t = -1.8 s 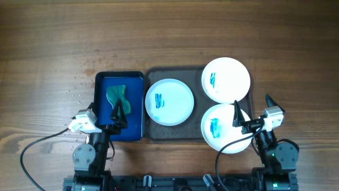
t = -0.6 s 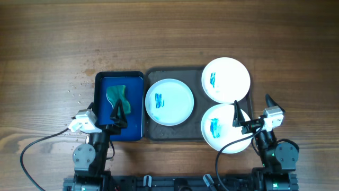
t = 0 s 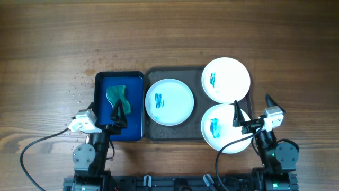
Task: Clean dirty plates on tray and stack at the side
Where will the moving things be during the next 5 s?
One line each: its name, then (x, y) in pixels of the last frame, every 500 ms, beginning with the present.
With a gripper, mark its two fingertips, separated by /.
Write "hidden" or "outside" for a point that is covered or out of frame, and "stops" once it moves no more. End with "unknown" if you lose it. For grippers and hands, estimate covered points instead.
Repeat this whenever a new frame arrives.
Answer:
robot's left gripper: (94, 103)/(117, 100) (93, 102)/(117, 99) (90, 97)/(117, 95) (93, 85)/(121, 81) (103, 95)/(130, 91) (103, 93)/(130, 88) (104, 91)/(131, 86) (104, 90)/(131, 86) (106, 91)/(125, 88) (108, 104)/(125, 100) (112, 104)/(126, 100)
robot's right gripper: (236, 99)/(265, 93) (236, 99)/(265, 93) (236, 99)/(265, 93) (236, 99)/(264, 93) (236, 99)/(264, 93) (227, 104)/(253, 94) (214, 90)/(234, 80) (183, 96)/(205, 87) (181, 93)/(204, 87) (181, 94)/(205, 88) (181, 95)/(205, 90)

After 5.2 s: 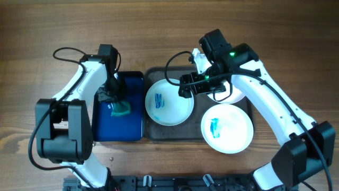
green sponge: (119, 102) (119, 102) (116, 95) (116, 95) (116, 95) (114, 94) (131, 97) (154, 103) (163, 107) (158, 107) (174, 105)
robot's left gripper: (117, 101)/(121, 100) (119, 100)/(119, 100) (113, 91)/(113, 91) (104, 94)/(104, 94) (104, 94)/(104, 94) (109, 90)/(109, 90) (116, 90)/(116, 90) (149, 96)/(149, 96) (168, 105)/(168, 105) (148, 105)/(148, 105) (184, 107)/(184, 107)
robot's right gripper: (182, 95)/(205, 90) (182, 96)/(205, 91) (183, 96)/(205, 92) (187, 103)/(199, 103) (191, 103)/(192, 103) (192, 103)/(192, 103) (192, 104)/(192, 104) stops

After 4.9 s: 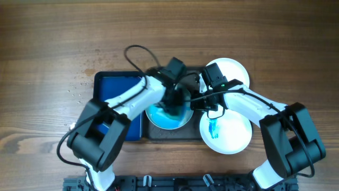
green sponge: (174, 105) (175, 102) (158, 111) (162, 115) (165, 112) (166, 109) (145, 107) (124, 105) (122, 104) (124, 101) (125, 102)
pale blue plate: (169, 106) (169, 106) (168, 111) (170, 114) (172, 111) (171, 110) (170, 110) (169, 110) (171, 105) (175, 103) (175, 104)
robot's left gripper: (176, 105)/(176, 105) (171, 100)/(171, 100) (152, 106)/(152, 106) (162, 113)/(162, 113) (168, 108)/(168, 108) (166, 105)/(166, 105) (163, 100)/(163, 100) (122, 98)/(122, 98) (119, 100)/(119, 100) (122, 96)/(122, 96) (112, 100)/(134, 93)
robot's right gripper: (192, 106)/(192, 106) (192, 107)/(192, 107) (191, 108)/(191, 108) (192, 109)/(192, 109) (194, 108)/(195, 108) (194, 108)/(194, 108) (192, 108)/(193, 108) (193, 109)/(193, 109) (194, 100)/(194, 100) (198, 98)/(198, 98) (198, 98)/(199, 98)

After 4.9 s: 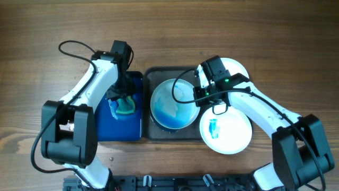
pale blue plate: (175, 104) (175, 104) (174, 96) (157, 91) (140, 85) (123, 80) (121, 79) (120, 77) (119, 71) (120, 64) (121, 60)
robot's left gripper: (117, 98)/(128, 95) (109, 100)/(133, 93) (95, 101)/(123, 91) (72, 93)/(101, 77) (33, 117)/(55, 89) (36, 115)/(57, 88) stops
robot's right gripper: (198, 98)/(199, 98) (198, 98)/(199, 98) (198, 88)/(198, 88) (186, 78)/(186, 78) (161, 78)/(162, 78) (146, 65)/(146, 65) (144, 62)/(144, 62) (129, 62)/(129, 62) (125, 56)/(125, 56) (124, 50)/(124, 50) (125, 49)/(125, 49)

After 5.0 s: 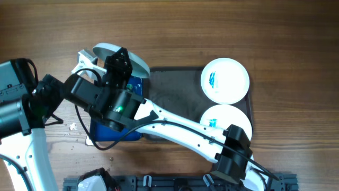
pale blue plate: (121, 60) (121, 79) (121, 84) (119, 93) (121, 98) (142, 77) (248, 37) (293, 50) (297, 64) (299, 68) (300, 68)
robot's right gripper: (125, 49)/(125, 49) (125, 67)/(125, 67) (134, 55)/(134, 55) (137, 62)/(137, 61) (139, 66)/(139, 65) (160, 64)/(160, 64) (275, 35)/(275, 35) (323, 65)/(323, 65) (311, 74)/(316, 79) (302, 55)/(310, 63) (261, 56)/(272, 61)

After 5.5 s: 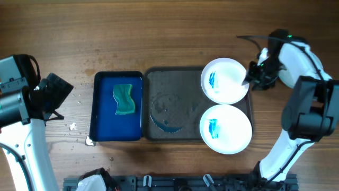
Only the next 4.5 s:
green sponge: (124, 99) (124, 99) (124, 99) (124, 99) (124, 99) (124, 99) (125, 100) (125, 101) (119, 88) (112, 73)
white plate with blue smear: (226, 81) (220, 80) (216, 74) (197, 84) (189, 89) stops
robot's left gripper: (42, 115)/(63, 89) (42, 115)/(63, 89) (43, 114)/(63, 89) (51, 105)/(60, 95) (99, 101)/(118, 92) (115, 104)/(127, 100) (120, 102)/(130, 98) (127, 102)/(127, 102) (115, 95)/(115, 95) (113, 82)/(113, 82)
robot's right gripper: (243, 84)/(252, 87) (240, 82)/(244, 83) (235, 83)/(236, 83) (212, 87)/(212, 87) (213, 90)/(213, 90) stops

